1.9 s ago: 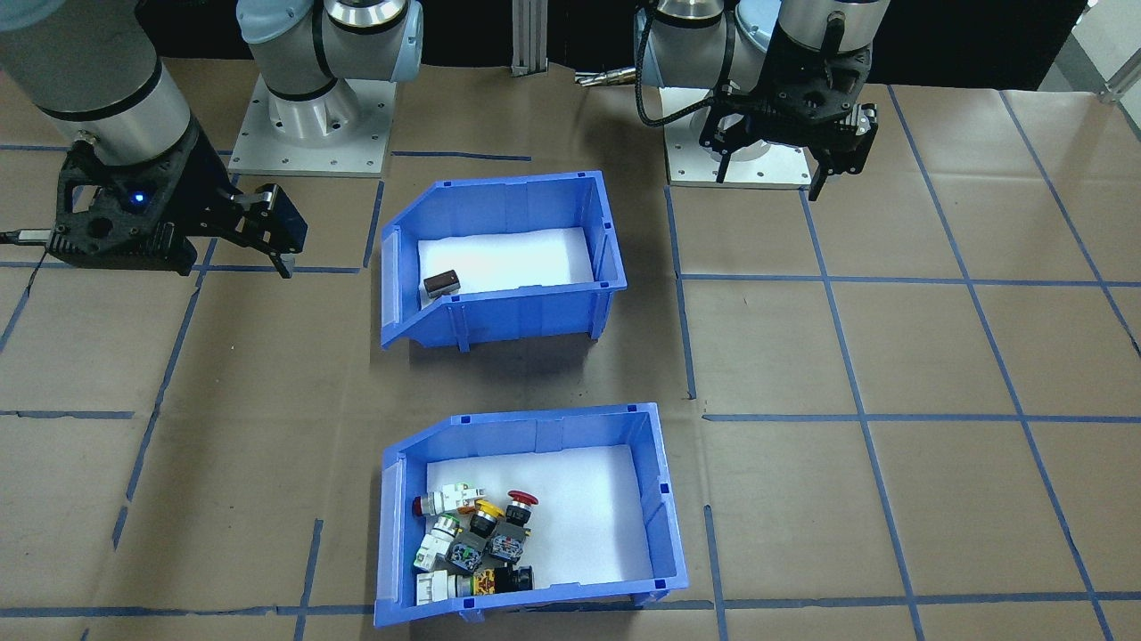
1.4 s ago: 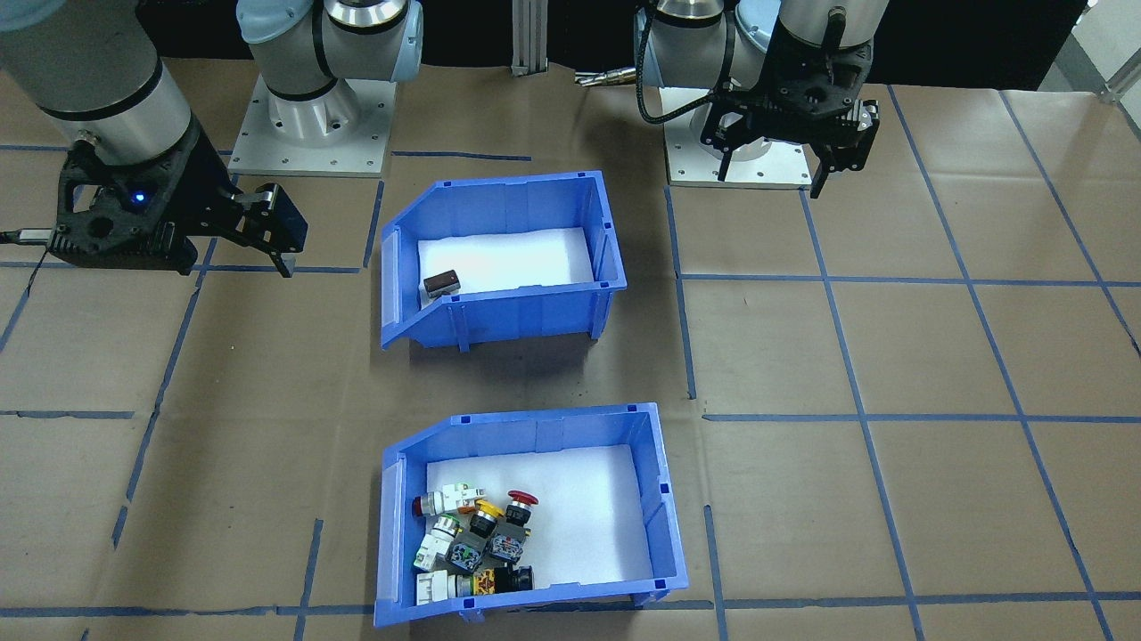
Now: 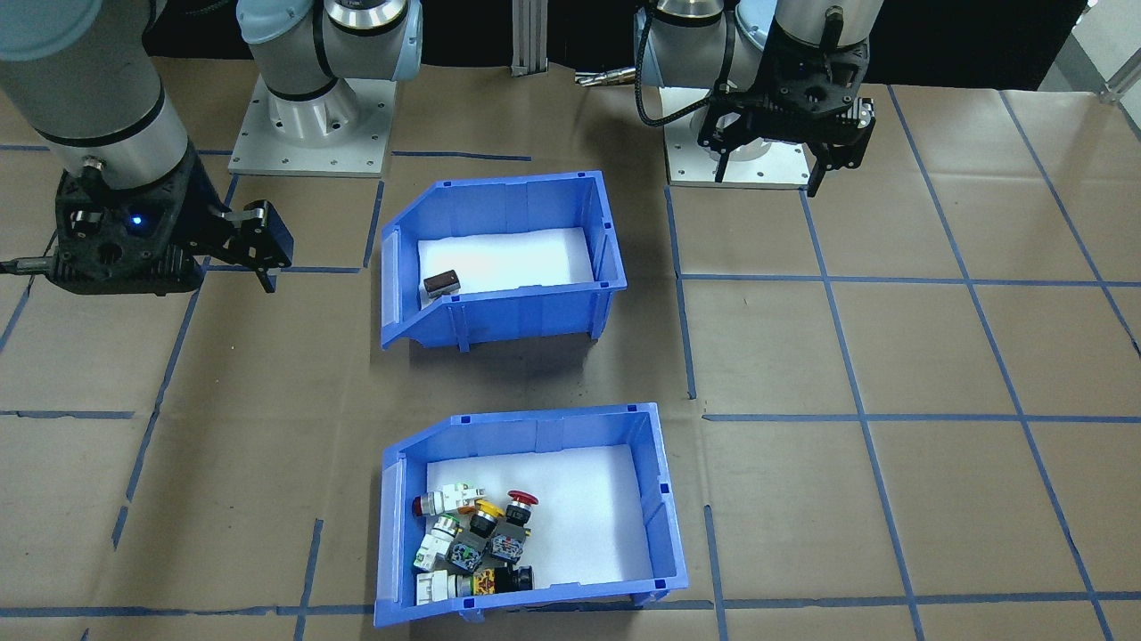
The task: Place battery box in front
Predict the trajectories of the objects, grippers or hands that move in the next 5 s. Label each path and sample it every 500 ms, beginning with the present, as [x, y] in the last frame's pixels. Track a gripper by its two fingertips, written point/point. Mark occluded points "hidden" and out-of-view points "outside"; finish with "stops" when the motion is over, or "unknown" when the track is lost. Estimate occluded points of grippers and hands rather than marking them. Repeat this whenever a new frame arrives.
blue bin with batteries: [503, 260] [503, 260] [503, 260] [503, 260] [503, 260] [504, 262] [506, 265] [508, 268] [530, 261] [562, 250] [593, 282]
blue bin with push buttons: [530, 511] [530, 511] [530, 511] [530, 511] [530, 511] [530, 511] [530, 511] [530, 511] [518, 515] [501, 520] [401, 507]
robot's left gripper: [808, 192]/[724, 179] [776, 185]/[696, 180] [699, 151]/[640, 172] [627, 118]/[597, 162] [555, 137]/[553, 183] [509, 164]/[514, 208] [511, 194]/[514, 220] [509, 221]/[509, 221] [520, 215]/[520, 215] [563, 201]/[563, 201] [609, 189]/[609, 189]
robot's right gripper: [269, 286]/[169, 288] [334, 334]/[238, 361] [452, 384]/[377, 448] [554, 364]/[535, 442] [563, 357]/[572, 434] [553, 383]/[558, 458] [558, 398]/[565, 470] [554, 411]/[558, 459] [553, 432]/[553, 433] [535, 434]/[535, 434] [410, 469]/[410, 469]

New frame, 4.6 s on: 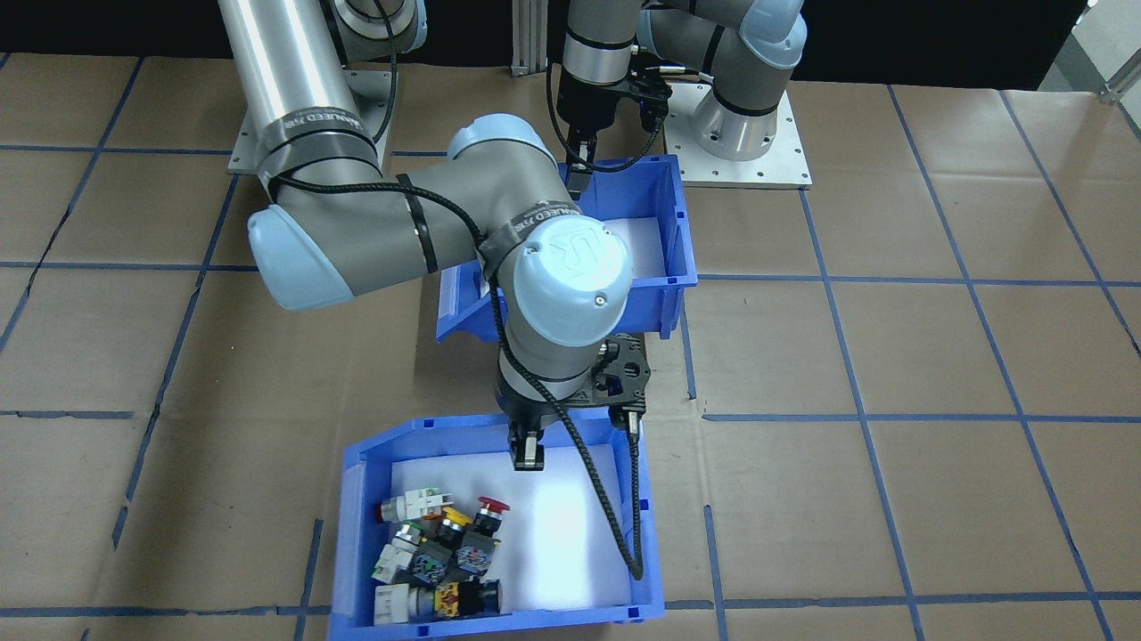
blue bin with batteries: [569, 247] [600, 292] [632, 337] [662, 382] [575, 449] [513, 500] [495, 513] [499, 504] [504, 494] stops
blue bin with push buttons: [497, 522] [374, 503] [251, 484] [130, 464] [144, 393] [159, 345] [176, 318] [195, 299] [213, 280] [262, 271] [315, 262]
robot's left gripper: [572, 197]/[572, 197] [621, 189]/[621, 189] [671, 219]/[671, 219] [673, 302]/[673, 302] [592, 388]/[592, 388] [522, 440]/[522, 440] [507, 436]/[507, 436] [509, 413]/[509, 428] [513, 386]/[514, 447] [542, 360]/[535, 423] [678, 298]/[633, 355]
robot's right gripper: [520, 438]/[520, 438] [367, 478]/[367, 478] [191, 461]/[191, 461] [152, 388]/[152, 388] [168, 312]/[168, 312] [180, 270]/[180, 270] [200, 251]/[200, 251] [223, 225]/[223, 225] [238, 216]/[238, 216] [283, 212]/[283, 212] [345, 200]/[345, 200]

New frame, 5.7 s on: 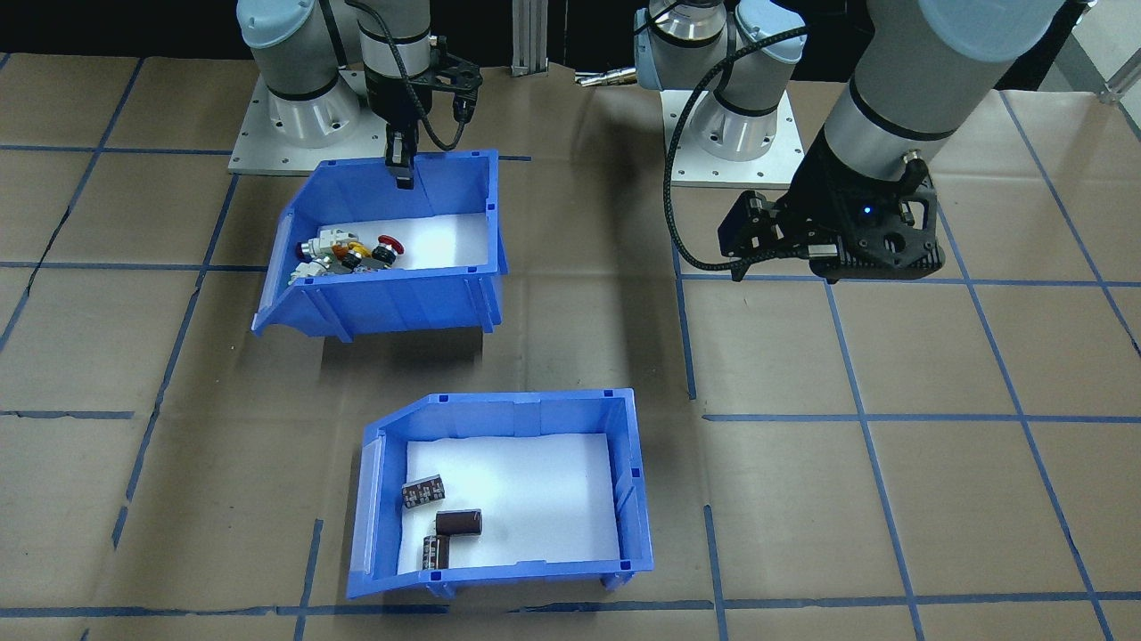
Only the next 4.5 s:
blue bin with push buttons: [385, 246] [419, 254] [452, 263] [476, 270] stops
robot's left gripper: [825, 279]/[738, 277] [833, 273]/[745, 263] [862, 263]/[770, 258] stops
robot's right gripper: [407, 186]/[407, 186] [462, 199]/[462, 199] [494, 207]/[494, 207] [496, 181]/[495, 223] [477, 179]/[468, 222] [382, 170]/[340, 215] [287, 211]/[201, 245] [249, 288]/[143, 298] [294, 304]/[197, 305] [298, 296]/[204, 296]

